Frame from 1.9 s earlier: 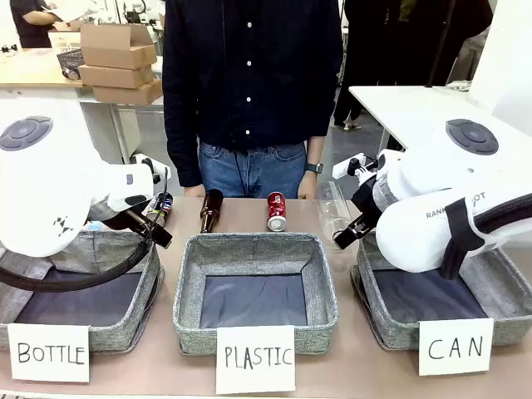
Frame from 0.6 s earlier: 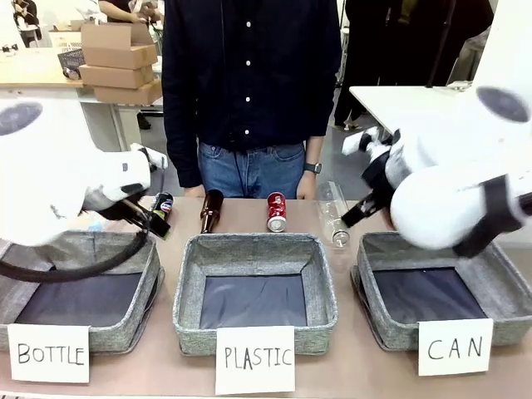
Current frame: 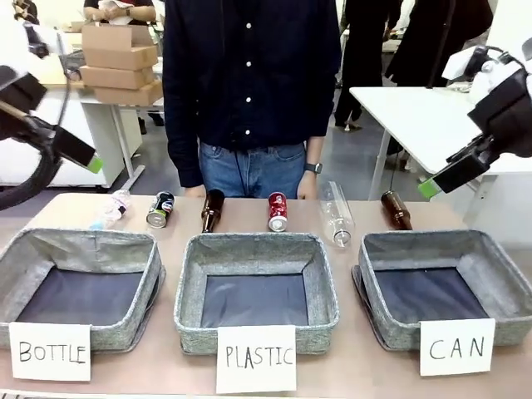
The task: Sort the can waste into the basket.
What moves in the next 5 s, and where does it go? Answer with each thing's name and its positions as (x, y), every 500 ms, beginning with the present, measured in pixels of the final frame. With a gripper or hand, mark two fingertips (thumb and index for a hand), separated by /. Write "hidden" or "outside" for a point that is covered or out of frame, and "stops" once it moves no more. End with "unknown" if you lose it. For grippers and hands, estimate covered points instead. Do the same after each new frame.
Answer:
brown glass bottle: (211, 209) (211, 209) (211, 209) (211, 208) (211, 206) (205, 200) (178, 178) (151, 155) (117, 195) (81, 276) (77, 295)
hand on the left: (203, 203)/(194, 214) (202, 202)/(193, 214) (201, 202)/(192, 214) (206, 200)/(194, 211) (215, 197)/(198, 208) (218, 192)/(194, 201) (192, 177)/(164, 181) (166, 162)/(134, 161) (138, 176)/(103, 180) (110, 208)/(73, 225) outside
robot's left gripper: (92, 167)/(50, 148) (89, 140)/(67, 139) (3, 99)/(32, 139) (8, 98)/(40, 144) (3, 96)/(34, 142) stops
robot's right gripper: (449, 166)/(422, 188) (455, 166)/(436, 166) (509, 172)/(527, 126) (505, 166)/(521, 113) (508, 169)/(527, 115) (506, 169)/(522, 116) (419, 170)/(396, 143) (412, 173)/(388, 148) (381, 165)/(354, 143) (319, 171)/(287, 158) (302, 201)/(270, 195)

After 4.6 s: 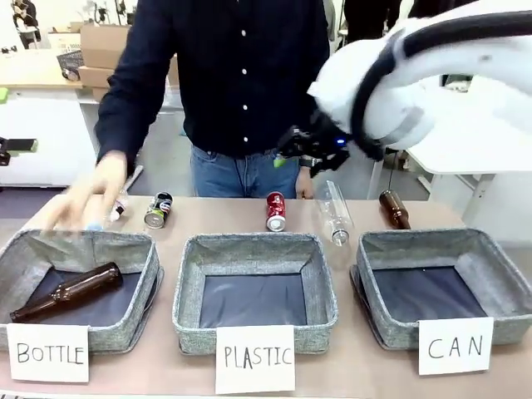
brown glass bottle: (73, 292) (78, 296) (83, 300) (87, 303) stops
small plastic bottle with blue cap: (111, 211) (111, 211) (111, 211) (111, 211) (111, 211) (114, 197) (162, 106) (229, 40) (235, 136) (241, 232) (245, 289)
red soda can: (276, 211) (276, 211) (276, 211) (276, 211) (277, 211) (290, 197) (366, 191) (448, 224) (439, 250) (429, 275) (423, 291)
hand on the left: (104, 214)/(66, 234) outside outside (190, 202)/(182, 213) (149, 197)/(126, 202) (127, 189)/(93, 191) (173, 107)/(148, 104) (232, 23)/(219, 22) (231, 69)/(223, 74) (230, 115)/(226, 126) (218, 163)/(214, 176)
robot's right gripper: (309, 177)/(277, 166) (299, 204)/(267, 200) (290, 218)/(259, 215) (283, 218)/(266, 217) (276, 218)/(275, 218) (286, 211)/(270, 210) (373, 188)/(355, 188) (486, 246)/(469, 245) (501, 252)/(468, 248) (497, 244)/(464, 240) (474, 228)/(445, 213)

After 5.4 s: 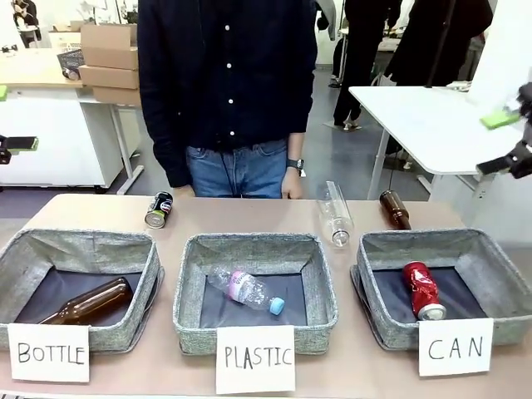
large clear plastic bottle: (335, 214) (335, 214) (335, 214) (335, 214) (327, 191) (288, 76) (262, 11) (246, 121) (253, 306) stops
hand on the left: (194, 202)/(186, 214) (190, 204)/(182, 215) (195, 203)/(187, 214) (206, 202)/(198, 213) (209, 201)/(200, 213) (209, 201)/(200, 213) (208, 201)/(199, 213) (205, 200)/(196, 212) (202, 198)/(192, 209) (199, 200)/(190, 212) (195, 202)/(186, 214)
hand on the right: (283, 197)/(291, 205) (284, 197)/(291, 205) (286, 192)/(292, 200) (289, 180)/(297, 190) (301, 180)/(333, 186) (273, 70)/(295, 70) (251, 7)/(274, 1) (278, 97)/(236, 130) (290, 280)/(247, 285) (266, 194)/(271, 207) (278, 196)/(285, 205)
robot's left gripper: (4, 96)/(35, 142) (4, 97)/(35, 142) (4, 97)/(35, 142) (28, 101)/(46, 140) (126, 123)/(99, 130) (141, 156)/(111, 158) (155, 177)/(125, 178) (176, 203)/(148, 204) (179, 217)/(150, 217) (174, 216)/(157, 217) (172, 216)/(159, 217)

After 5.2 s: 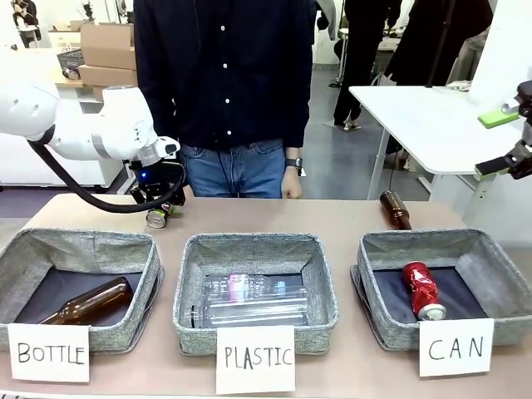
black Pepsi can: (160, 209) (125, 195) (49, 180) (66, 178) (144, 177) (309, 210) (391, 223) (453, 231) (438, 224) (437, 238) (426, 295)
red soda can: (423, 291) (423, 291) (423, 291) (423, 291) (423, 291) (423, 291) (423, 291) (423, 291) (423, 291) (425, 290) (435, 287)
brown glass bottle: (396, 211) (396, 211) (396, 211) (396, 211) (393, 211) (364, 193) (303, 93) (254, 13) stops
hand on the left: (193, 203)/(185, 214) (189, 203)/(181, 214) (187, 203)/(179, 214) (207, 203)/(198, 214) stops
hand on the right: (283, 196)/(290, 204) (283, 197)/(289, 205) (283, 199)/(289, 208) (308, 198)/(319, 207) (384, 201)/(410, 206) (354, 197)/(375, 205) (293, 93)/(304, 94) (244, 10)/(247, 6) stops
robot's left gripper: (171, 217)/(160, 217) (154, 200)/(143, 200) (75, 191)/(68, 191) (82, 189)/(75, 190) (154, 186)/(150, 182) (328, 240)/(325, 228) (473, 269)/(465, 254) (469, 250)/(461, 237) (456, 244)/(445, 228) (459, 243)/(441, 219) (458, 244)/(434, 213)
robot's right gripper: (478, 170)/(481, 123) (478, 170)/(481, 123) (478, 170)/(481, 123) (478, 170)/(481, 123) (498, 164)/(498, 118) outside outside outside stops

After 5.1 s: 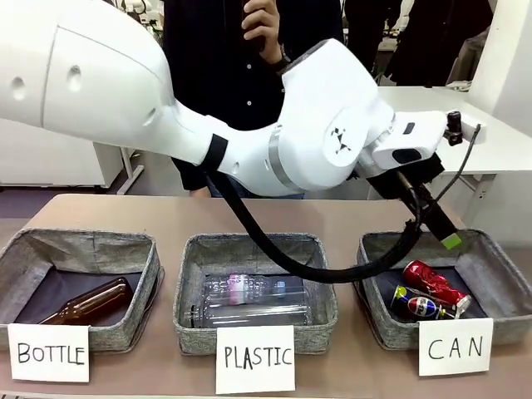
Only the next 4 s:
brown glass bottle: (254, 13) hidden (254, 15) (247, 12) (223, 22) (111, 175) (48, 277) (51, 286) (55, 296)
hand on the left: (209, 203)/(200, 214) (209, 202)/(200, 214) (233, 157)/(228, 170) (239, 51)/(247, 56) (216, 22)/(228, 34) (107, 178)/(95, 186) (79, 257)/(56, 260) (137, 228)/(121, 236) (194, 200)/(186, 212)
hand on the right: (244, 10)/(245, 7) outside (245, 13)/(246, 9) (267, 20)/(260, 23) (293, 128)/(292, 137) (297, 195)/(303, 203) (290, 194)/(297, 201) (286, 195)/(293, 203) (282, 196)/(288, 204)
robot's left gripper: (453, 244)/(428, 214) (348, 165)/(323, 156) (143, 148)/(135, 165) (92, 136)/(97, 170) stops
robot's right gripper: outside outside (482, 168)/(466, 121) (451, 178)/(438, 125) stops

